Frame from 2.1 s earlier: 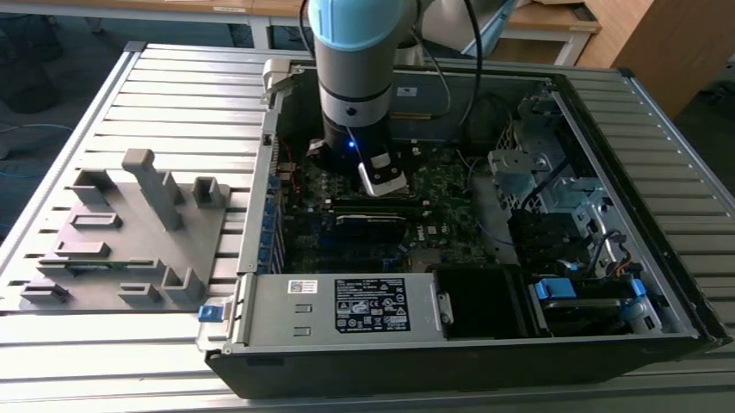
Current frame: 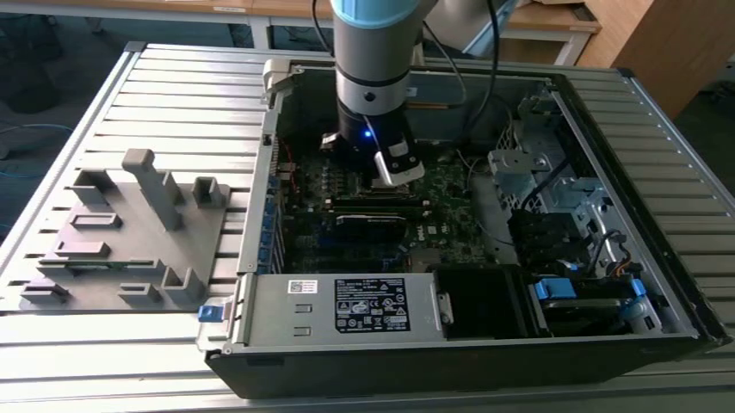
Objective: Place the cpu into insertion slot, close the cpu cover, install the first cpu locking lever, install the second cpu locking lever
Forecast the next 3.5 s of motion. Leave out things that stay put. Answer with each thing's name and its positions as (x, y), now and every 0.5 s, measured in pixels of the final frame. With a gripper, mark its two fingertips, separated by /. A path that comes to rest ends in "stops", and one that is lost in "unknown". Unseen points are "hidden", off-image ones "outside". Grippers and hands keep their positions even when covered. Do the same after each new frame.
cpu chip: (367, 185) (369, 182) (371, 179) (373, 177) (377, 176) (382, 176) stops
gripper: (367, 184)/(367, 184) (371, 183)/(371, 183) (372, 181)/(372, 181) (372, 178)/(372, 178) (376, 176)/(376, 176) (382, 174)/(382, 174) stops

